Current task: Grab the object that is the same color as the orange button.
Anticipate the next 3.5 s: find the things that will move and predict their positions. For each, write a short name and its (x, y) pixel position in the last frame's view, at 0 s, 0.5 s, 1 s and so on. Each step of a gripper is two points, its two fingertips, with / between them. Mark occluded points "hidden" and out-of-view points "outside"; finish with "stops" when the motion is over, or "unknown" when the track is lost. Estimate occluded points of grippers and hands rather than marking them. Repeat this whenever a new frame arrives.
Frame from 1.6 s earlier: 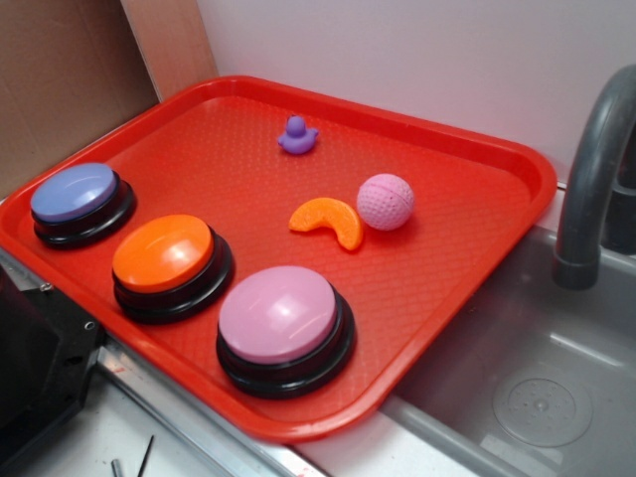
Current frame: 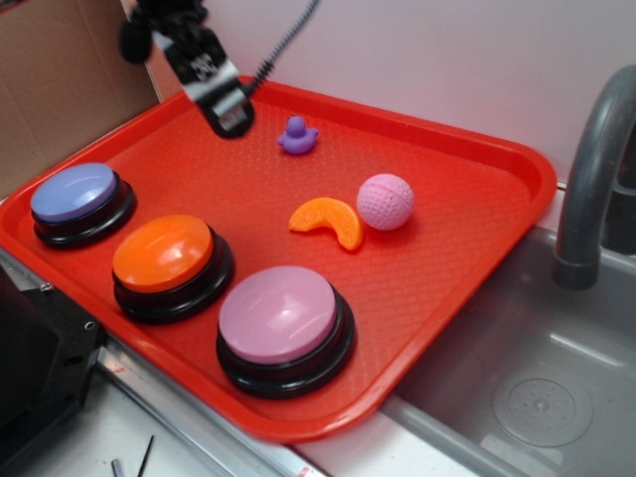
orange toy fruit slice: (329, 220) (329, 220) (329, 220) (328, 214) (329, 205) (330, 195) (328, 188) (321, 184)
pink dimpled ball: (385, 202) (385, 202) (385, 202) (388, 195) (391, 191) (392, 188) (391, 186) (388, 182)
robot's right gripper: (218, 86)/(247, 123) (267, 152)/(303, 196) (284, 199)/(321, 249) (304, 194)/(342, 243) (301, 193)/(341, 234) (287, 195)/(324, 225) (293, 199)/(317, 219) (290, 187)/(315, 206)

